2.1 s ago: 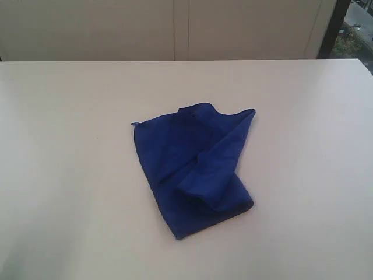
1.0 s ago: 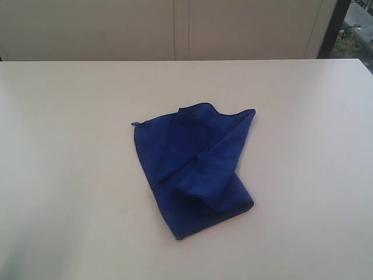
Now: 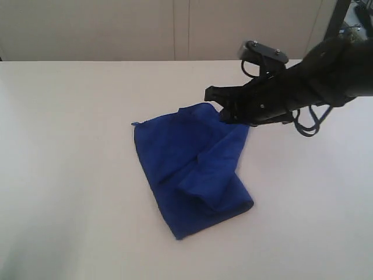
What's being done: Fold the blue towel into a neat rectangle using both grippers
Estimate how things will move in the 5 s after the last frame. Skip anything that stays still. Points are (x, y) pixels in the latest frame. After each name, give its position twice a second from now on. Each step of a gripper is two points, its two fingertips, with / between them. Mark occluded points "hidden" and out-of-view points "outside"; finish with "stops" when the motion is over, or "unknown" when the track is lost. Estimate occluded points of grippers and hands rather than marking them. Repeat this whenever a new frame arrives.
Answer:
robot's left gripper: outside outside outside outside outside outside outside outside outside (101, 126)/(103, 126) (135, 127)/(146, 126)
robot's right gripper: (221, 118)/(225, 120) (201, 126)/(217, 131) (206, 132)/(207, 132) (228, 96)/(228, 96) (247, 101)/(247, 101) (254, 108)/(255, 108) (254, 109)/(255, 109) (254, 110)/(254, 110) stops

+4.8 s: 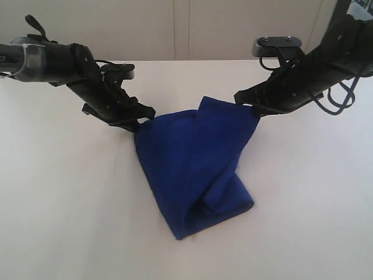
blue towel: (195, 162) (195, 162) (196, 162) (185, 151) (186, 147) (189, 165) (189, 194) (188, 197) (187, 195) (185, 180) (183, 174)
robot's left gripper: (136, 128)/(138, 128) (131, 126)/(151, 124) (141, 130)/(142, 130) (116, 109)/(118, 109) (60, 64)/(61, 65) outside outside (43, 107)/(46, 108) (58, 105)/(60, 106) (43, 96)/(45, 97) (46, 103)/(48, 103)
robot's right gripper: (254, 114)/(254, 114) (254, 112)/(254, 112) (254, 111)/(254, 111) (263, 100)/(263, 100) (311, 83)/(312, 83) outside (360, 58)/(361, 58) (299, 99)/(299, 99) (295, 93)/(295, 93) (321, 87)/(322, 87) (318, 94)/(318, 94)

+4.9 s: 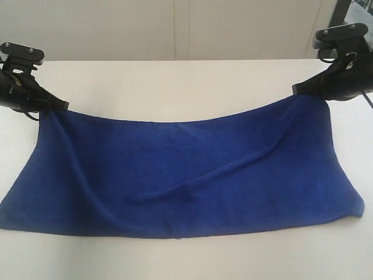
blue towel: (184, 174) (181, 172) (179, 169) (177, 167) (177, 169) (177, 169) (176, 169) (176, 169) (174, 169) stops
robot's left gripper: (45, 101)/(47, 101) (47, 105)/(49, 105) (38, 105)/(40, 105) (38, 102)/(40, 102) (23, 102)/(50, 106) (14, 103)/(18, 103) (31, 133)/(33, 133) (36, 160)/(38, 160) (30, 164)/(32, 164) (16, 174)/(18, 174) (19, 216)/(21, 217)
robot's right gripper: (319, 91)/(320, 91) (313, 106)/(313, 105) (311, 100)/(312, 100) (310, 100)/(311, 100) (301, 99)/(322, 96) (313, 89)/(314, 89) (299, 121)/(299, 121) (297, 122)/(298, 122) (297, 122)/(297, 122) (311, 121)/(311, 121) (316, 150)/(316, 150)

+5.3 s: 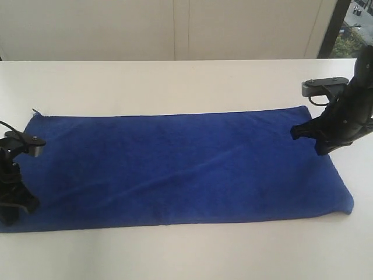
blue towel: (170, 171) (170, 171) (170, 171) (170, 171) (170, 171) (170, 171) (210, 169) (224, 166) (200, 162) (168, 168) (153, 170)
robot's left gripper: (8, 221)/(10, 222) (9, 198)/(11, 199) outside outside outside stops
robot's right gripper: (319, 153)/(319, 153) (347, 152)/(347, 152) (349, 151)/(352, 151) (314, 154)/(337, 156) (307, 152)/(329, 153) (318, 153)/(319, 154) (368, 144)/(369, 144) outside (304, 71)/(305, 71) (158, 98)/(159, 97) (95, 99)/(96, 98)

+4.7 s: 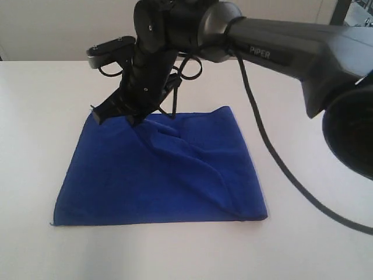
blue towel: (160, 171) (149, 170) (149, 170) (149, 170) (150, 169) (172, 161) (195, 162) (205, 171) (208, 169) (225, 162) (244, 153)
robot's right gripper: (130, 120)/(131, 119) (70, 139)/(71, 139) (50, 160)/(74, 148) (155, 107)/(156, 107) (197, 117)/(197, 117) (234, 123)/(234, 123) (280, 155)/(280, 155) (304, 173)/(304, 172) (212, 102)/(212, 102) (219, 109)/(219, 109) (281, 107)/(281, 107)

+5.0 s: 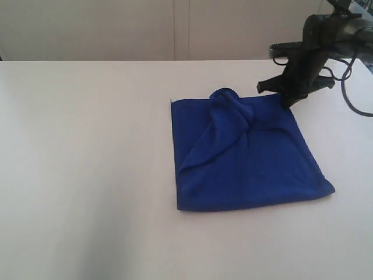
blue towel: (244, 153) (244, 153) (244, 153) (244, 153) (230, 157) (210, 162) (206, 160) (206, 160) (203, 160) stops
robot's right gripper: (281, 107)/(281, 107) (211, 101)/(211, 101) (193, 142)/(193, 142) (179, 156)/(180, 156) (160, 162)/(160, 162) (135, 165)/(135, 165) (122, 140)/(122, 140) (143, 165)/(143, 165) (136, 164)/(136, 164) (178, 91)/(178, 91) (225, 108)/(225, 108)

